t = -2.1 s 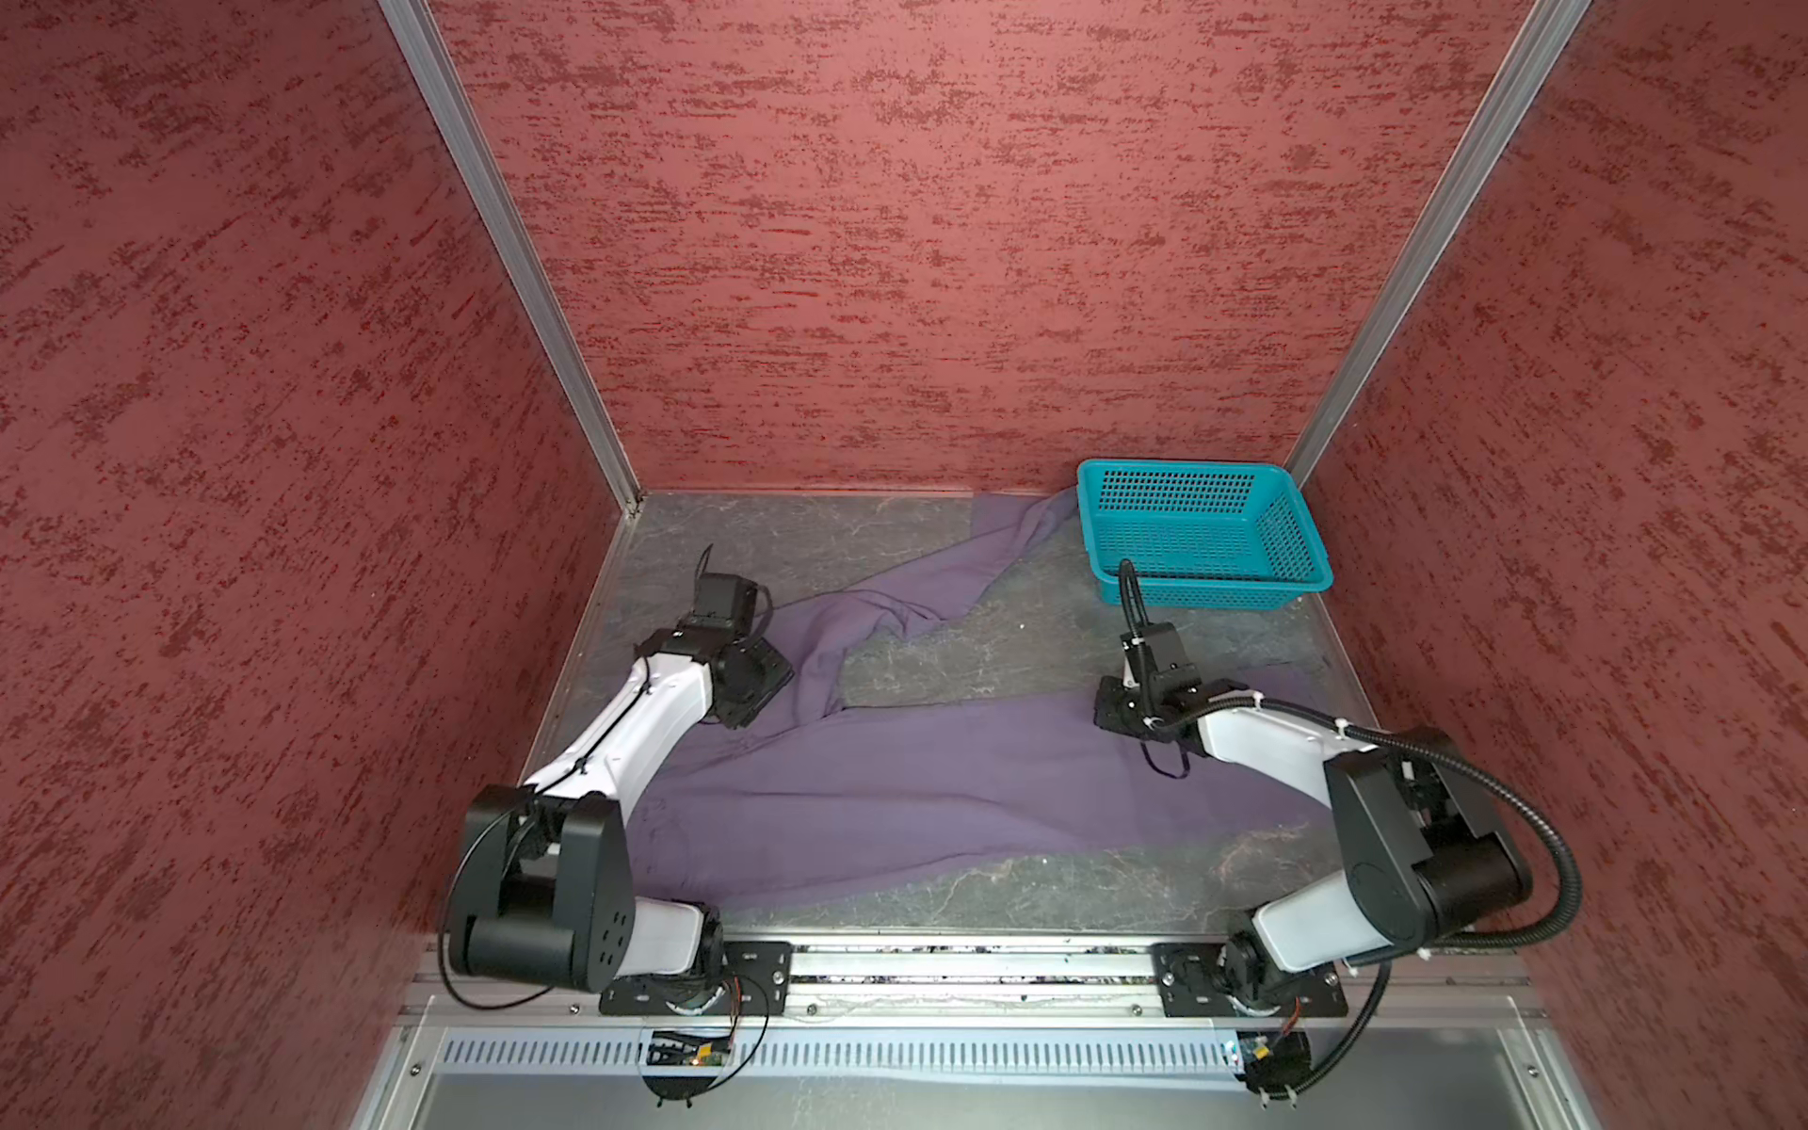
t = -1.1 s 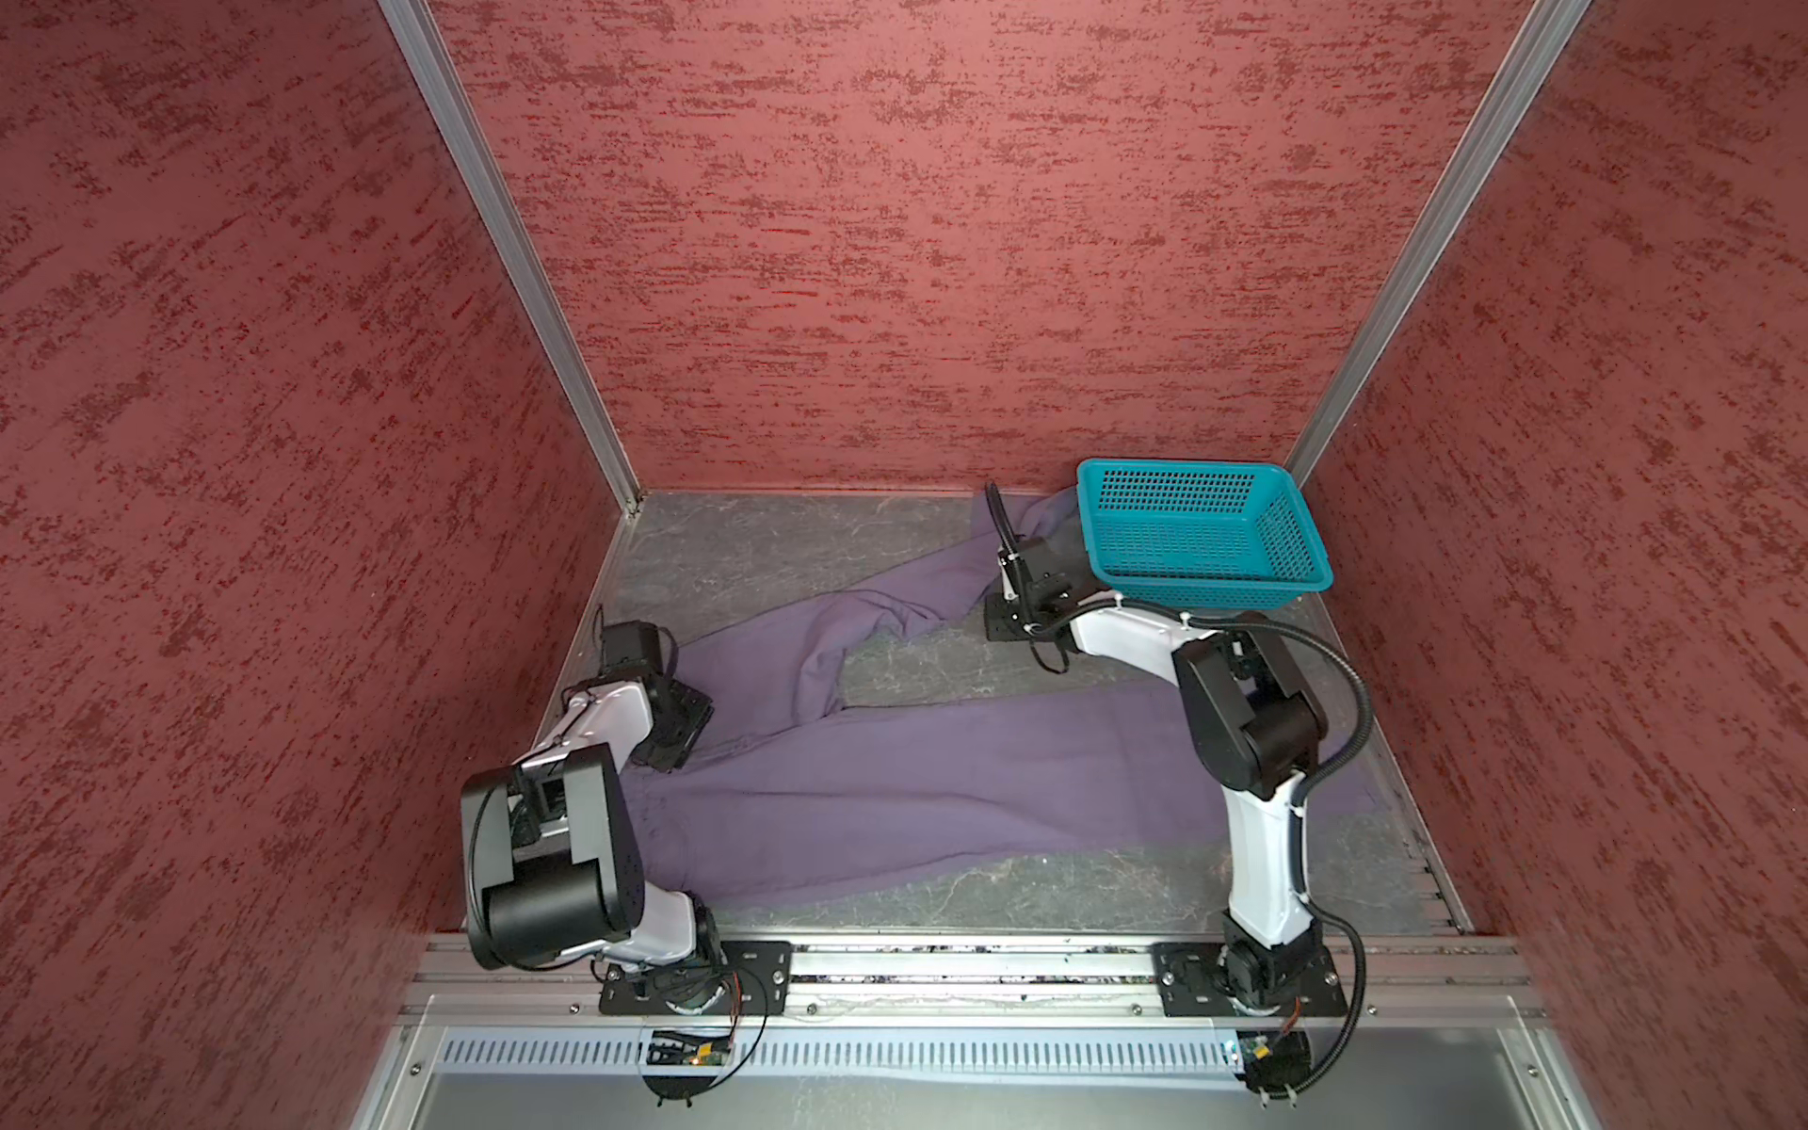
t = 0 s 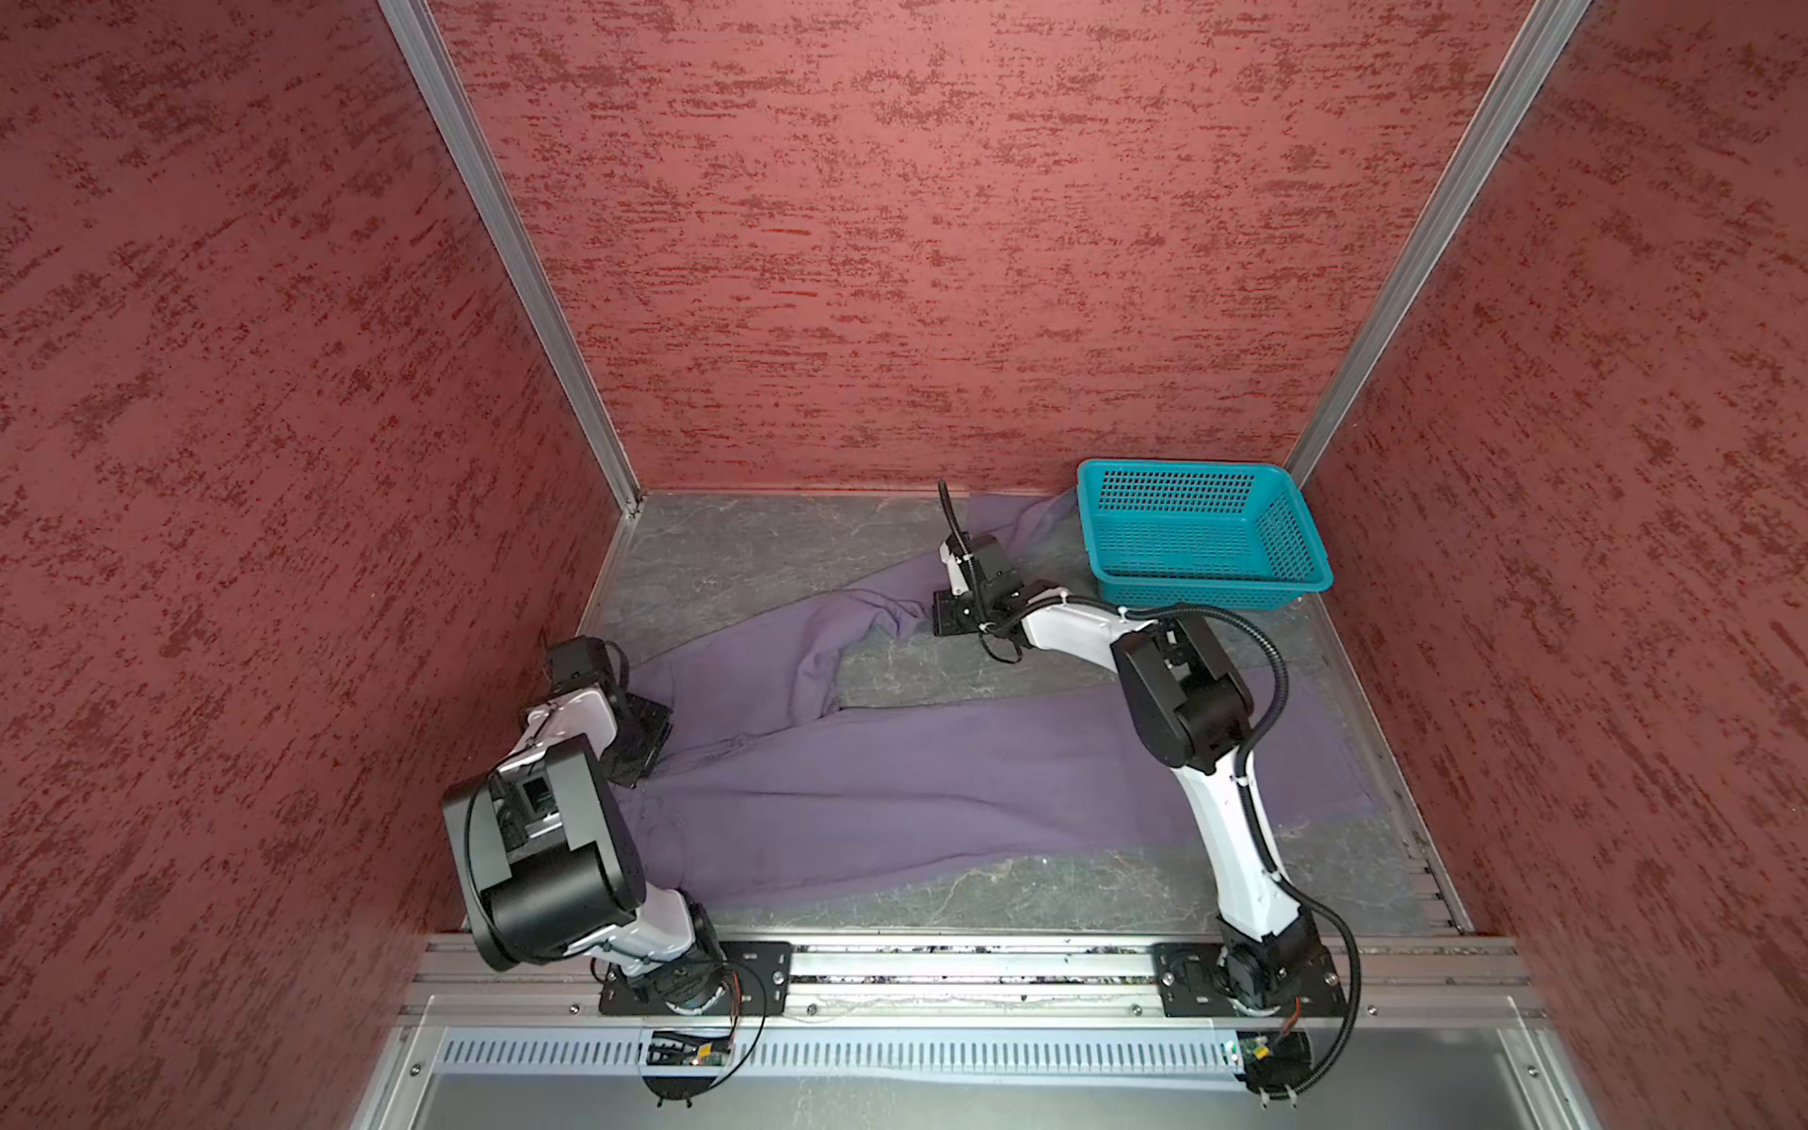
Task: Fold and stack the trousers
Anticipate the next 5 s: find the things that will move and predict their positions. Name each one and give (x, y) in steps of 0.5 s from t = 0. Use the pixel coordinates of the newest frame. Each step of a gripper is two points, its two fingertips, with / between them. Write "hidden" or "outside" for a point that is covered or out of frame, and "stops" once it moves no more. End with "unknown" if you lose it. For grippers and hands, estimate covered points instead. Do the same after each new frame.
purple trousers: (929, 740) (932, 746) (941, 754) (943, 748) (937, 757) (927, 774) (927, 777) (927, 777) (927, 777) (935, 780) (955, 784)
robot's left gripper: (652, 759)/(661, 742) (638, 754)/(638, 753) (620, 759)/(621, 755) (664, 726)/(693, 678) (667, 720)/(668, 718) (601, 754)/(618, 711) (647, 697)/(673, 660) (664, 699)/(696, 661) (680, 687)/(681, 687) (641, 679)/(641, 678) (653, 706)/(684, 661)
robot's right gripper: (938, 610)/(939, 610) (983, 662)/(983, 662) (1021, 700)/(1022, 700) (1018, 698)/(1019, 698) (1023, 707)/(1023, 707) (952, 740)/(969, 737) (1036, 618)/(1073, 620) (1056, 647)/(1089, 652) (1053, 632)/(1054, 632) (1100, 585)/(1102, 585) (1195, 608)/(1196, 609)

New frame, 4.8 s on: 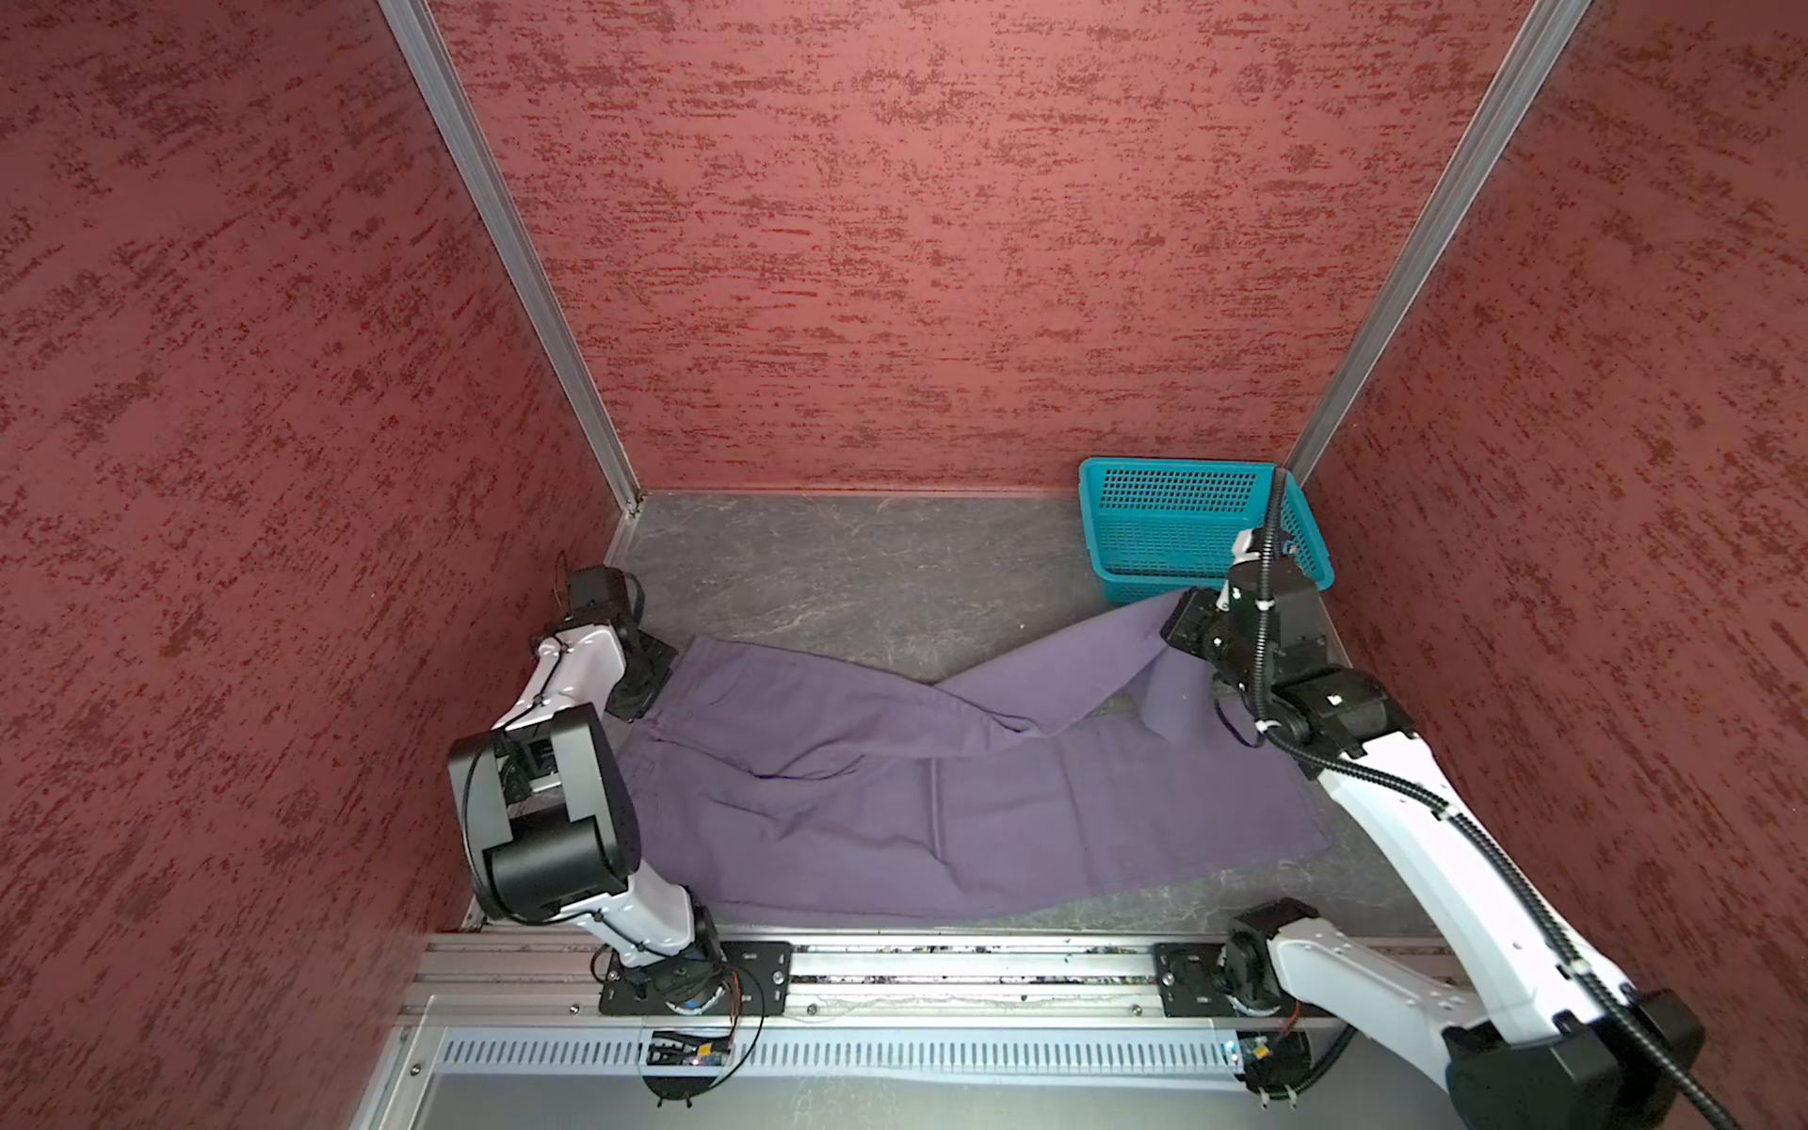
purple trousers: (952, 785) (960, 783) (960, 783) (960, 783) (952, 789) (946, 771) (944, 749) stops
robot's left gripper: (648, 695)/(655, 684) (688, 645)/(729, 601) (722, 656)/(762, 632) (737, 654)/(739, 653) (641, 653)/(642, 651) (641, 654)/(643, 652) (632, 622)/(659, 590) (692, 634)/(710, 614) (739, 680)/(754, 659) (759, 674)/(772, 658) (770, 671)/(782, 654)
robot's right gripper: (1187, 598)/(1188, 599) (1187, 623)/(1188, 624) (1194, 628)/(1195, 629) (1205, 629)/(1207, 629) (1266, 648)/(1267, 649) (1236, 641)/(1238, 641) (1142, 607)/(1179, 619) (1236, 680)/(1261, 695) (1205, 683)/(1228, 712) (1208, 661)/(1209, 662) (1090, 681)/(1099, 685)

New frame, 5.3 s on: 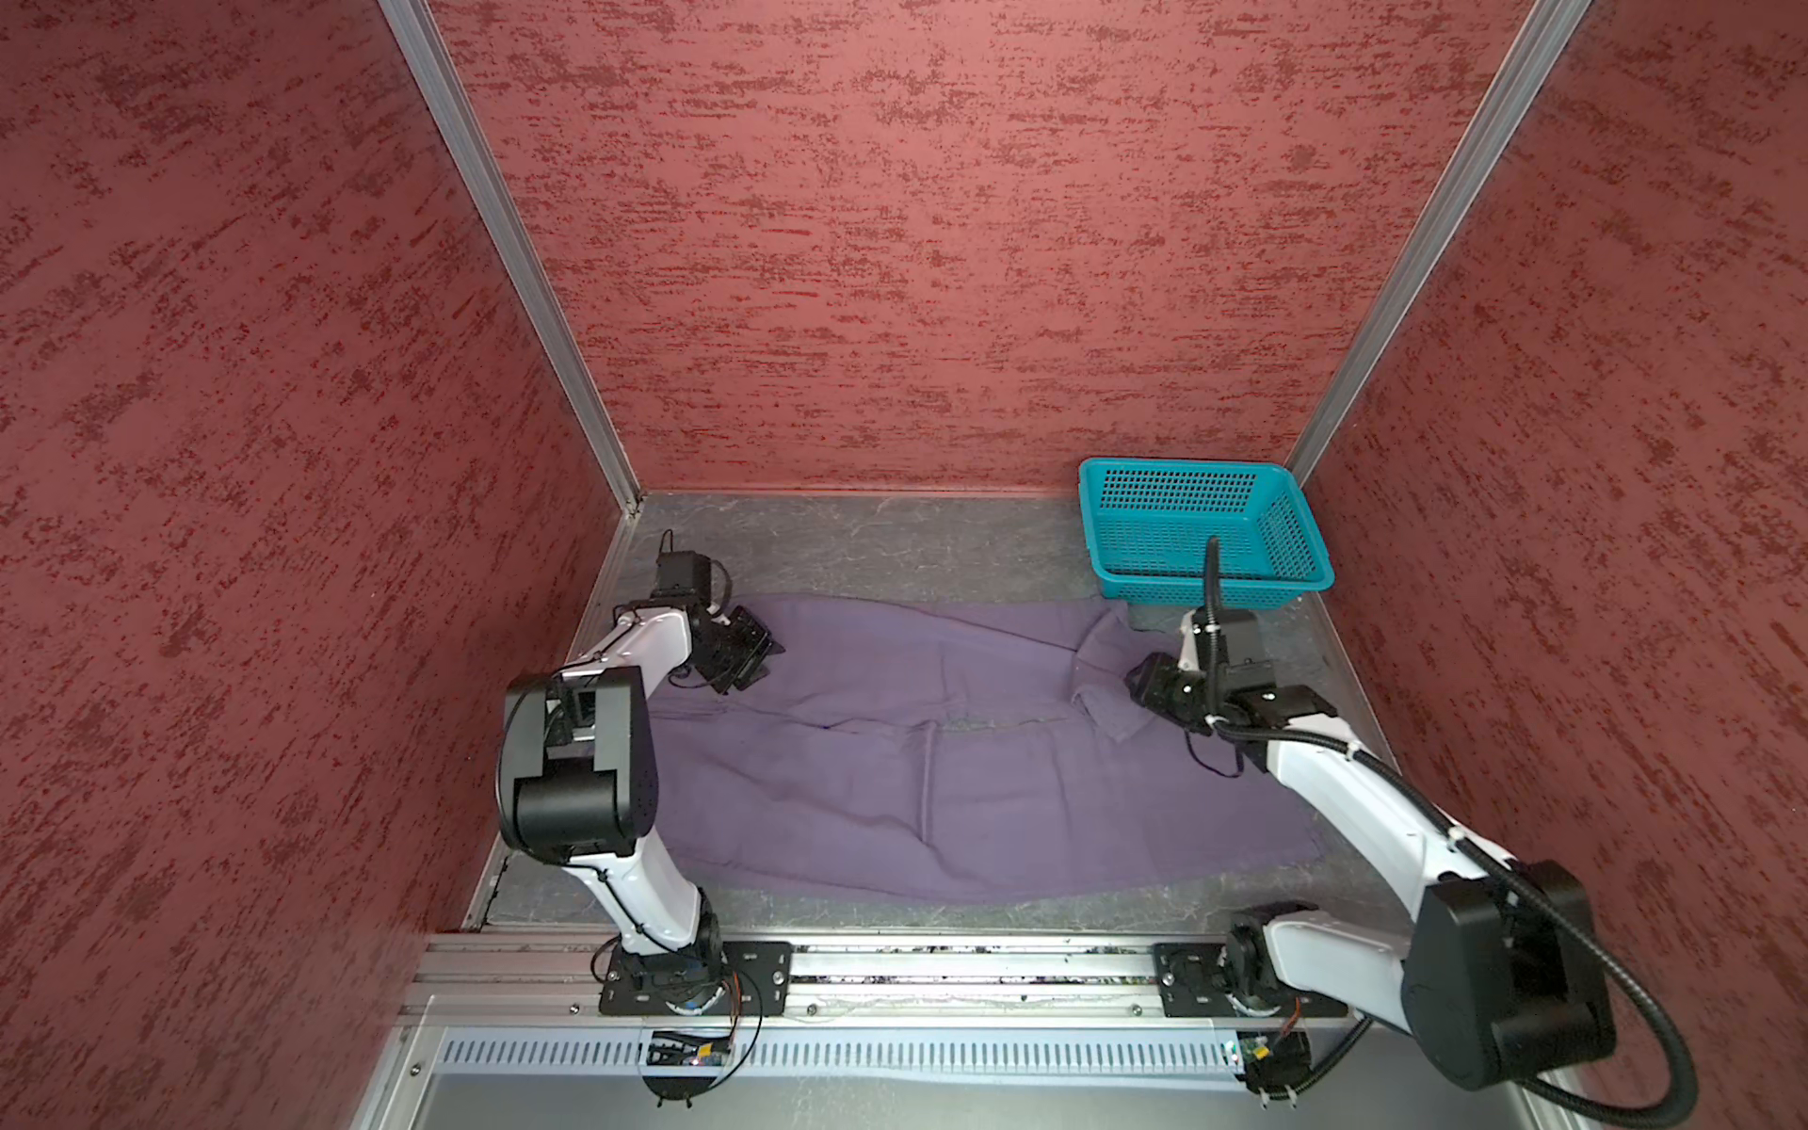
robot's left gripper: (769, 669)/(783, 649) (767, 679)/(783, 657) (761, 682)/(777, 661) (762, 716)/(777, 695) (752, 719)/(767, 699) (725, 763)/(740, 742) (707, 769)/(722, 748) (715, 759)/(729, 738) (721, 728)/(739, 704) (704, 674)/(744, 623) (722, 683)/(746, 644)
robot's right gripper: (1129, 678)/(1155, 692) (1149, 684)/(1169, 700) (1160, 676)/(1161, 677) (1265, 623)/(1266, 624) (1250, 649)/(1251, 650) (1253, 705)/(1255, 706) (1284, 637)/(1285, 638) (1255, 669)/(1280, 696) (1268, 675)/(1306, 714) (1261, 726)/(1306, 773) (1260, 776)/(1261, 778)

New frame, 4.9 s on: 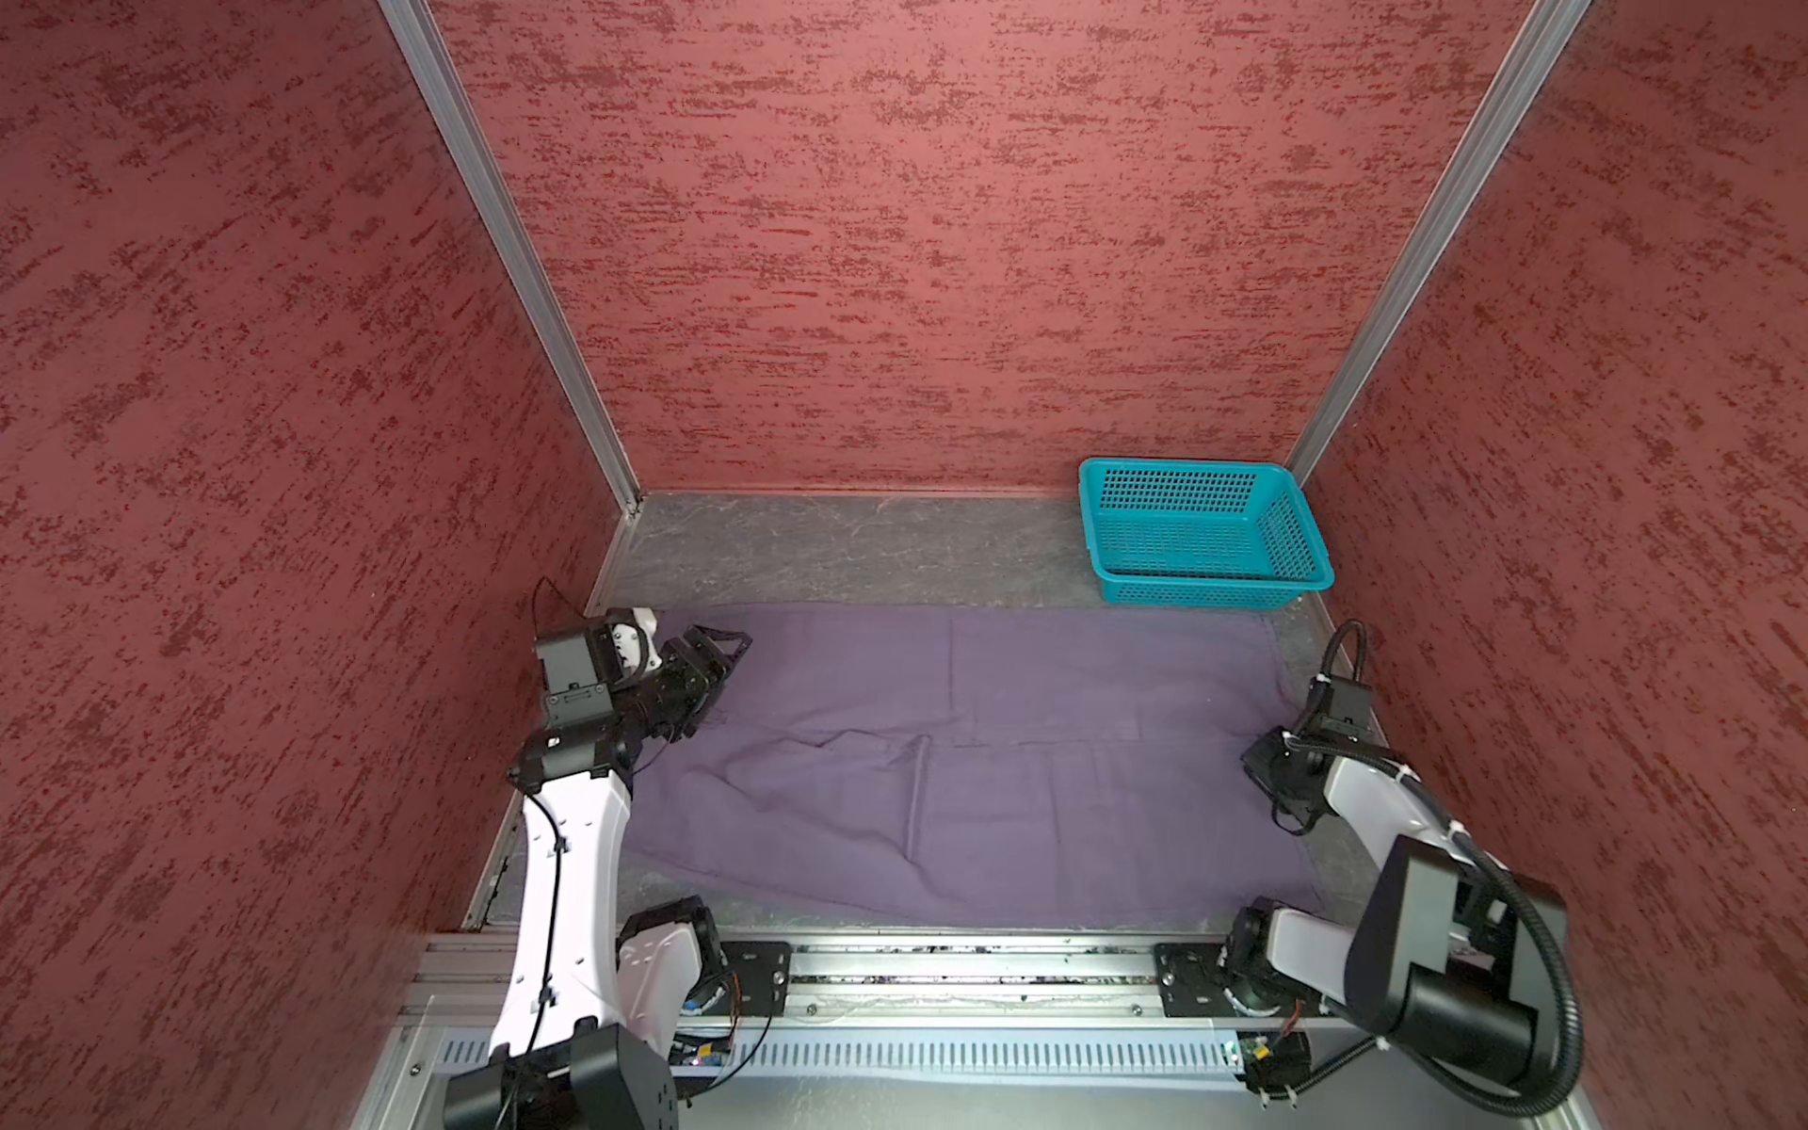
purple trousers: (952, 763) (952, 763) (952, 763) (952, 763) (958, 762) (984, 757) stops
robot's left gripper: (724, 680)/(747, 638) (721, 724)/(741, 684) (720, 740)/(741, 696) (718, 751)/(739, 706) (721, 766)/(742, 720) (722, 774)/(743, 727) (721, 778)/(742, 730) (715, 794)/(732, 757) (698, 838)/(730, 785) (653, 848)/(673, 792) (647, 862)/(653, 807)
robot's right gripper: (1257, 770)/(1269, 783) (1307, 766)/(1307, 766) (1287, 752)/(1316, 803) (1262, 782)/(1267, 790) (1284, 774)/(1285, 775) (1339, 791)/(1340, 793) (1339, 773)/(1360, 814) (1303, 808)/(1307, 820) (1289, 756)/(1300, 774) (1263, 742)/(1276, 760) (1248, 722)/(1261, 742)

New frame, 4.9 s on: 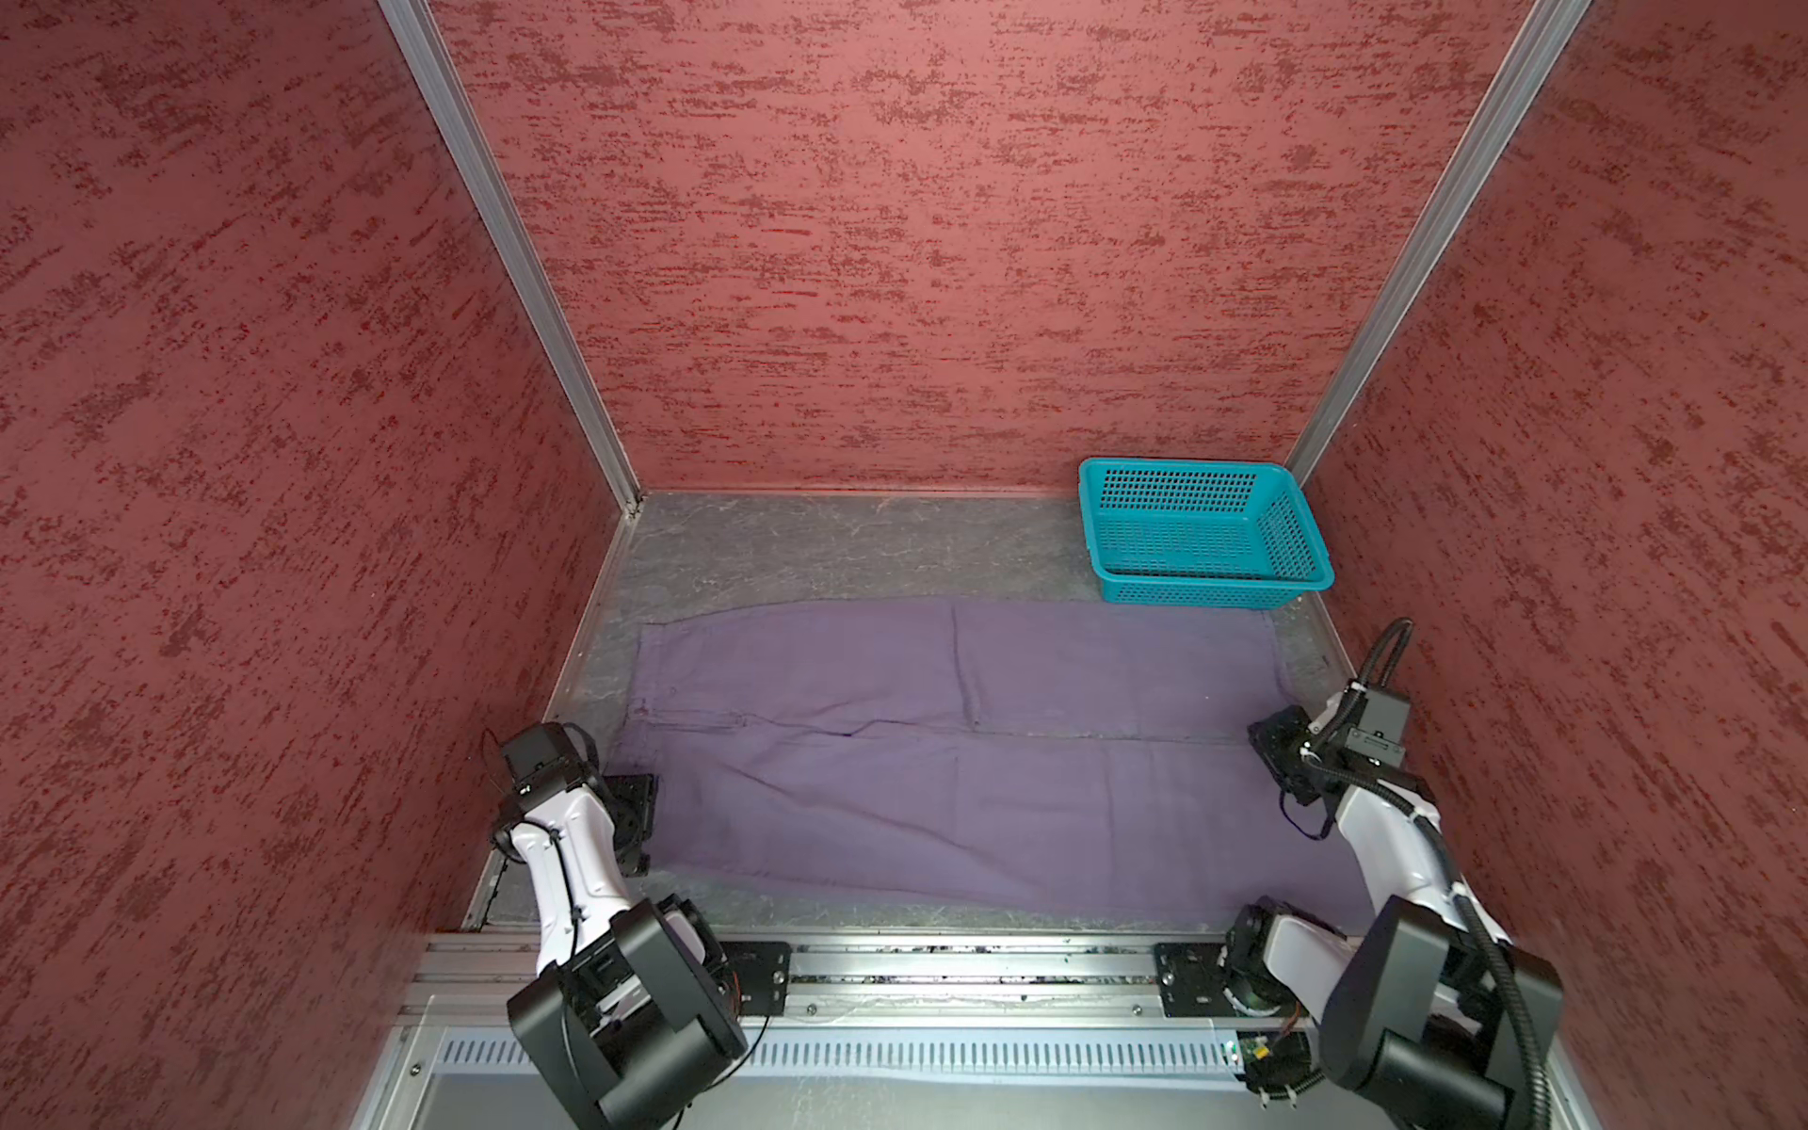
purple trousers: (986, 757) (986, 757) (987, 758) (993, 760) (997, 753) (988, 743) (983, 737) (983, 737) (986, 737) (986, 727) (965, 702)
robot's left gripper: (645, 854)/(651, 802) (641, 867)/(648, 817) (632, 804)/(633, 802) (649, 782)/(649, 780) (678, 778)/(679, 777) (682, 777)/(683, 775) (699, 776)/(699, 774) (702, 774)/(702, 773) (702, 776)/(702, 774) (671, 753)/(672, 751) (576, 764)/(576, 762)
robot's right gripper: (1249, 725)/(1262, 744) (1247, 721)/(1261, 741) (1234, 727)/(1255, 753) (1213, 786)/(1248, 826) (1207, 799)/(1241, 836) (1200, 739)/(1235, 770) (1291, 783)/(1320, 838) (1340, 830)/(1352, 890) (1359, 838)/(1360, 840) (1371, 810)/(1372, 812) (1353, 771)/(1354, 773)

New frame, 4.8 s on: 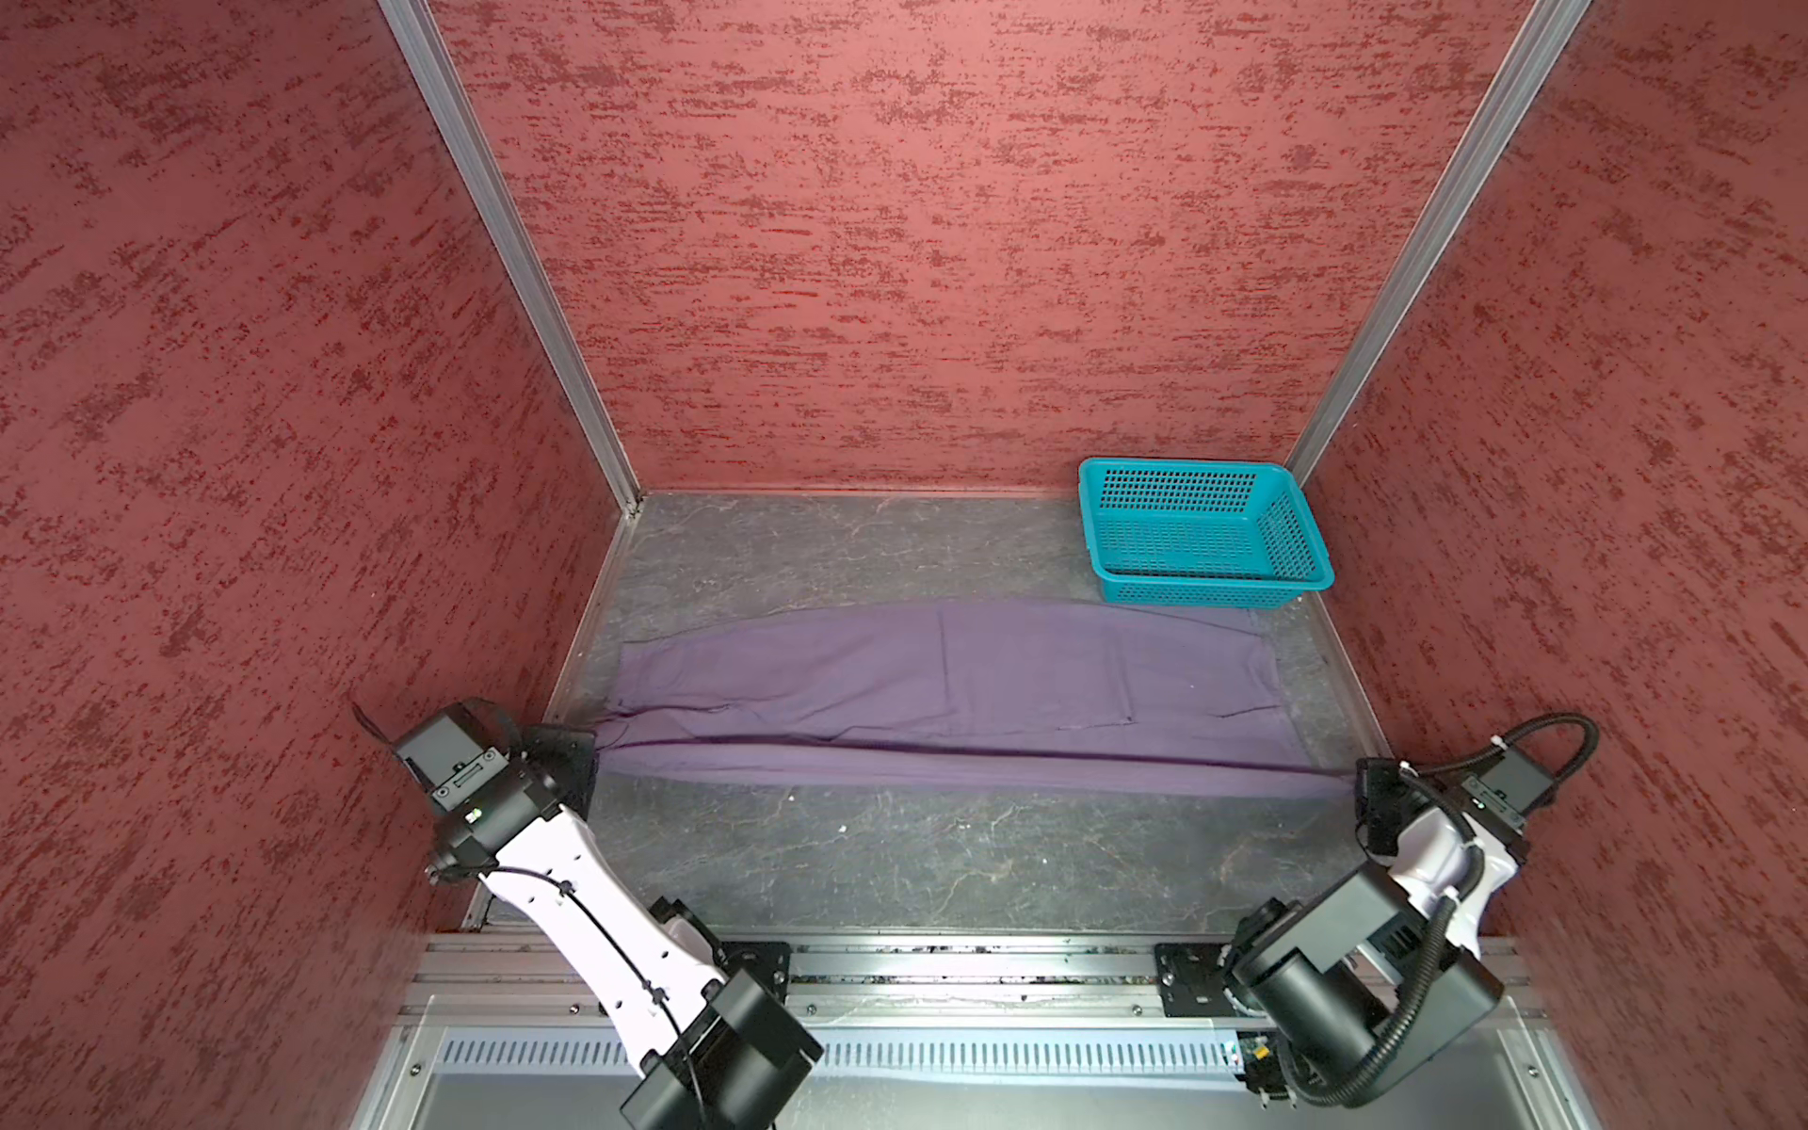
robot's left gripper: (586, 754)/(586, 752) (574, 751)/(574, 749) (582, 699)/(582, 697) (592, 692)/(593, 690) (566, 697)/(566, 695) (571, 705)/(571, 703) (595, 684)/(596, 682) (617, 677)/(618, 675) (608, 662)/(609, 661) (559, 722)/(559, 720) (562, 730)/(562, 728)
robot's right gripper: (1360, 782)/(1360, 784) (1354, 742)/(1354, 744) (1370, 631)/(1371, 633) (1364, 633)/(1364, 635) (1392, 630)/(1393, 632) (1380, 646)/(1381, 648) (1351, 637)/(1352, 639) (1305, 630)/(1306, 632) (1329, 606)/(1330, 608) (1398, 623)/(1399, 625) (1402, 666)/(1404, 668)

